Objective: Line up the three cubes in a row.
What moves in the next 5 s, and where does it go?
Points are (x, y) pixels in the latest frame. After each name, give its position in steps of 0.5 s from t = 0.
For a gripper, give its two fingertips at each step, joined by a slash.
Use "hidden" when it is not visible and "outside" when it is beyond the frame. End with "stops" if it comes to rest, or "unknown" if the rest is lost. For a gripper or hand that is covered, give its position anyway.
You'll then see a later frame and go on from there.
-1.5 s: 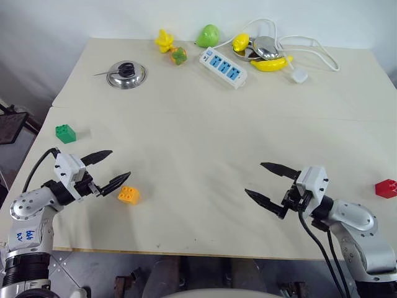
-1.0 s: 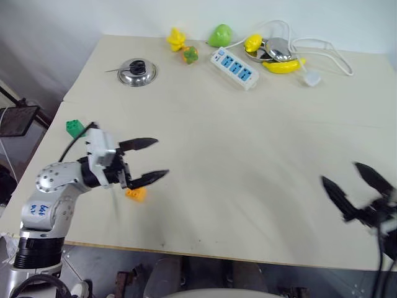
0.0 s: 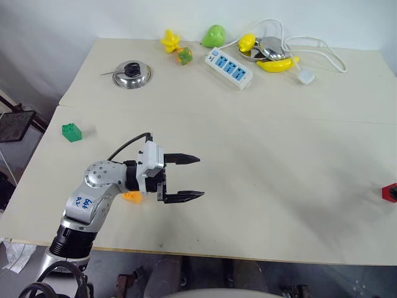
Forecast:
red cube: (391, 192) (343, 185) (295, 177) (256, 170) (258, 171) (261, 172) (262, 173) (262, 173) (262, 173) (262, 172) (265, 173)
green cube: (72, 132) (69, 133) (65, 134) (62, 135) (65, 134) (69, 132) (86, 132) (125, 133) (165, 134) (207, 150) (225, 166)
left gripper: (200, 160)/(205, 193) (190, 161)/(194, 193) (179, 161)/(184, 192) (170, 161)/(176, 192) (118, 161)/(123, 181) (66, 161)/(70, 171) (69, 145)/(73, 152) (116, 139)/(120, 149) (163, 133)/(167, 146) (207, 144)/(209, 160) (225, 161)/(226, 174)
right gripper: (391, 189)/(391, 196) (343, 180)/(343, 189) (295, 171)/(295, 183) (255, 162)/(256, 177) (258, 158)/(254, 180) (260, 155)/(252, 183) (269, 155)/(257, 187) (287, 162)/(274, 192) (305, 168)/(290, 198) (320, 173)/(304, 203) (329, 179)/(311, 209)

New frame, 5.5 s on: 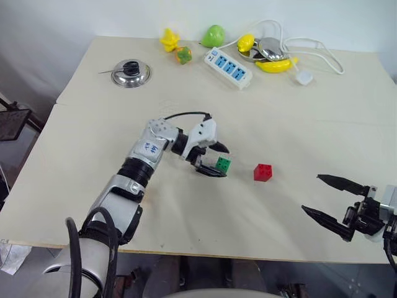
orange cube: hidden (130, 195) (135, 193) (130, 198) (135, 196) (154, 183) (188, 166) (197, 162) stops
left gripper: (230, 152)/(227, 176) (143, 121)/(146, 149) (91, 179)/(100, 202) (133, 187)/(145, 212) (134, 190)/(146, 204) (152, 180)/(162, 190) (187, 161)/(192, 176) (195, 157)/(200, 171) (195, 149)/(194, 174) (192, 151)/(190, 177) (198, 155)/(198, 170)
right gripper: (316, 176)/(301, 206) (275, 168)/(270, 202) (249, 172)/(251, 214) (276, 187)/(275, 223) (276, 187)/(275, 223) (286, 186)/(282, 221) (302, 187)/(292, 219) (303, 189)/(290, 220) (301, 188)/(288, 219) (298, 185)/(286, 215) (297, 188)/(286, 218)

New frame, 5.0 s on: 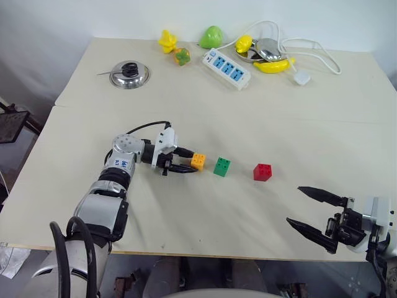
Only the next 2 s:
orange cube: (198, 161) (187, 158) (185, 159) stops
left gripper: (198, 155)/(198, 170) (185, 153)/(186, 166) (179, 151)/(180, 170) (166, 143)/(167, 169) (135, 158)/(139, 186)
right gripper: (297, 188)/(286, 218) (284, 184)/(274, 215) (283, 183)/(273, 215) (282, 183)/(273, 214) (306, 166)/(295, 197)

